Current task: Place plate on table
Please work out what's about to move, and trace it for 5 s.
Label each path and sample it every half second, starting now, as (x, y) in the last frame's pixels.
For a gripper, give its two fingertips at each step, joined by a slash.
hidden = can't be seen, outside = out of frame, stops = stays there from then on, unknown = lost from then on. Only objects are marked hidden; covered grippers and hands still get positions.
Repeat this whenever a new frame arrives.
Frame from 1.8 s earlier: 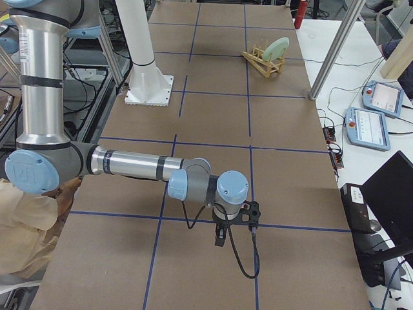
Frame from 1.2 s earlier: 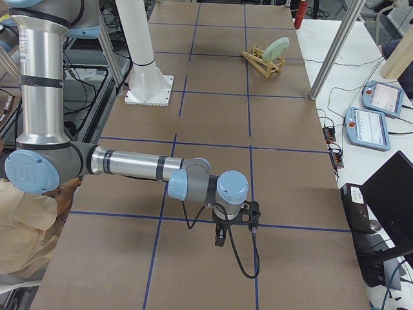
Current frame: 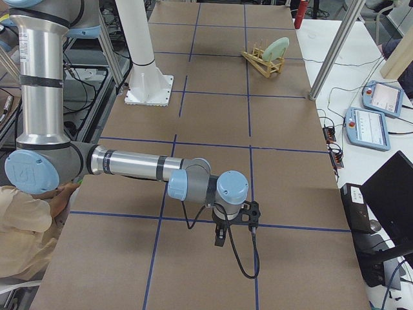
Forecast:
pale green plate: (276, 49) (276, 49) (276, 49) (276, 49) (276, 49) (276, 49) (275, 47) (274, 45) (273, 42) (261, 44) (242, 49)
robot's left gripper: (247, 3)/(246, 8) (254, 13)/(256, 17) (257, 20)/(262, 24) (260, 33)/(266, 39) (267, 37)/(275, 44) (272, 42)/(279, 50) (273, 44)/(279, 52) (276, 47)/(278, 50) (275, 44)/(276, 46) (276, 33)/(278, 34) (263, 27)/(264, 28)

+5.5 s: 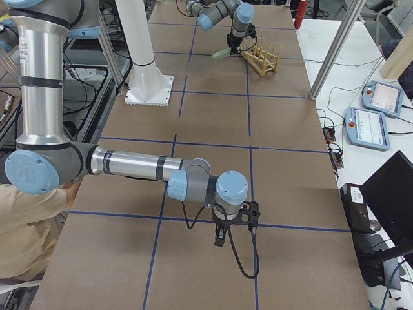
pale green plate: (223, 54) (209, 63) (211, 65) (215, 67) (218, 70) stops
robot's left gripper: (231, 53)/(232, 55) (214, 67)/(215, 69) (216, 71)/(216, 73) (221, 70)/(221, 72) (229, 62)/(234, 74) (257, 39)/(263, 47) (267, 13)/(268, 20) outside outside stops

